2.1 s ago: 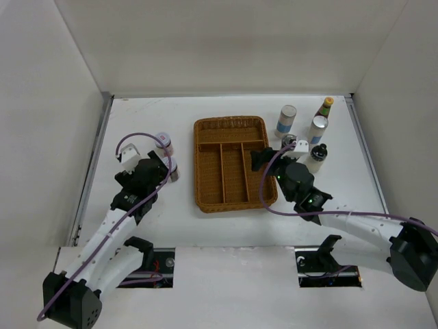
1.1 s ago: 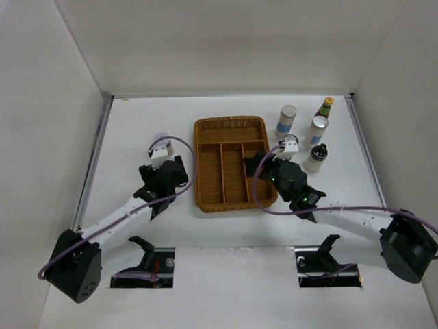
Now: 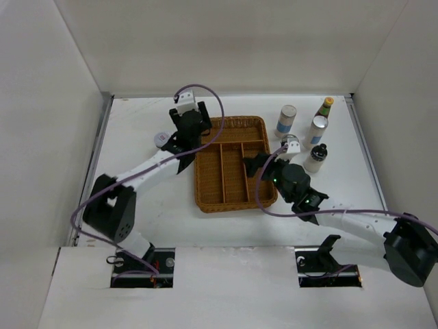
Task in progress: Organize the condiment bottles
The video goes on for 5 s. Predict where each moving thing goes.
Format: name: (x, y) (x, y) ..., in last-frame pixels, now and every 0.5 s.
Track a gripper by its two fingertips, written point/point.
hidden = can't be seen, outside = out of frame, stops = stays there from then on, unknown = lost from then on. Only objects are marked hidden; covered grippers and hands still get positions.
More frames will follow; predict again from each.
robot's left gripper: (187, 116)/(203, 113) (201, 125)/(215, 123) (188, 113)/(213, 108) (145, 140)/(167, 130) (149, 139)/(166, 131) (156, 144)/(169, 138) (181, 118)/(197, 115) (223, 120)/(238, 120) (221, 125)/(239, 125) (228, 109)/(253, 110) (196, 124)/(219, 120)
robot's right gripper: (244, 158)/(264, 156) (249, 153)/(269, 152) (251, 152)/(271, 151) (248, 155)/(268, 155) (247, 157)/(267, 156) (246, 158)/(266, 157) (246, 157)/(266, 156) (256, 151)/(275, 152) (264, 148)/(283, 151) (277, 145)/(287, 147) (302, 134)/(323, 145)

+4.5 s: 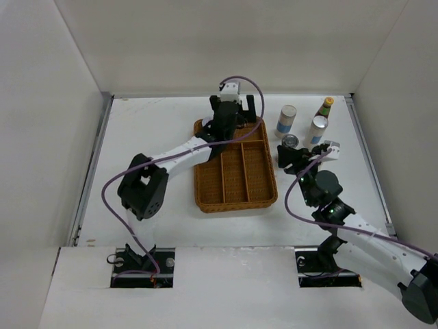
white bottle with black cap: (315, 158) (315, 158) (315, 158) (313, 141) (292, 130) (250, 129) (250, 130) (250, 130) (250, 130) hidden (250, 130)
grinder with gray top: (287, 149) (287, 149) (287, 149) (287, 149) (287, 149) (287, 149) (287, 149) (287, 149) (279, 147) (237, 140) (209, 152)
robot's left gripper: (229, 106)/(254, 106) (192, 130)/(215, 126) (170, 164)/(191, 156) (173, 165)/(193, 157) (172, 165)/(192, 157) (171, 166)/(190, 158) (171, 166)/(191, 158) (173, 167)/(192, 159) (173, 167)/(192, 159) (158, 170)/(176, 157) (160, 171)/(176, 158)
robot's right gripper: (279, 145)/(287, 147) (304, 135)/(324, 146) (314, 144)/(334, 155) (317, 145)/(331, 153) (279, 98)/(296, 102) (245, 120)/(259, 121) (251, 112)/(273, 113) (280, 134)/(303, 137) (285, 137)/(301, 140) (221, 124)/(238, 122) (201, 143)/(216, 138)

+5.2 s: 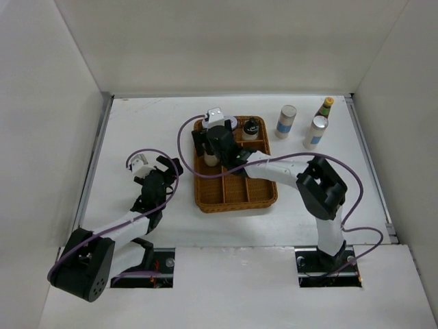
blue-label shaker with silver lid: (285, 121) (285, 121) (285, 121) (285, 121) (286, 115) (255, 129) (232, 145) stops
blue-label shaker with silver lid: (315, 132) (315, 132) (315, 132) (315, 132) hidden (315, 132) (315, 132) (315, 132) (315, 132) (315, 132) (298, 131)
robot's right gripper: (198, 142)/(219, 135) (269, 85)/(293, 89) (280, 108)/(302, 112) (282, 107)/(300, 110) (289, 109)/(303, 111) (240, 107)/(256, 104) (223, 131)/(237, 127) (222, 134)/(242, 129) (303, 96)/(327, 104) (313, 118)/(335, 126) (309, 126)/(324, 131)

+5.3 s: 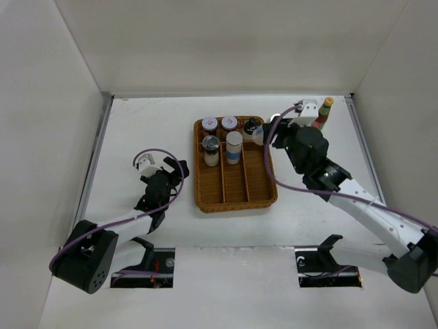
blue-label shaker with silver lid: (268, 130) (234, 177) (236, 182) stops
red sauce bottle with yellow cap: (321, 117) (321, 117) (321, 117) (321, 117) (321, 117) (314, 118) (296, 122) (278, 125) (261, 136) (255, 141) (255, 141)
robot's right gripper: (265, 123)/(282, 123) (224, 170)/(239, 162) (228, 184)/(245, 175) (263, 126)/(288, 126) (325, 101)/(347, 110) (318, 101)/(337, 107) (323, 109)/(332, 112) (280, 102)/(291, 103) (254, 126)/(264, 125) (242, 130)/(262, 127) (277, 123)/(300, 128)

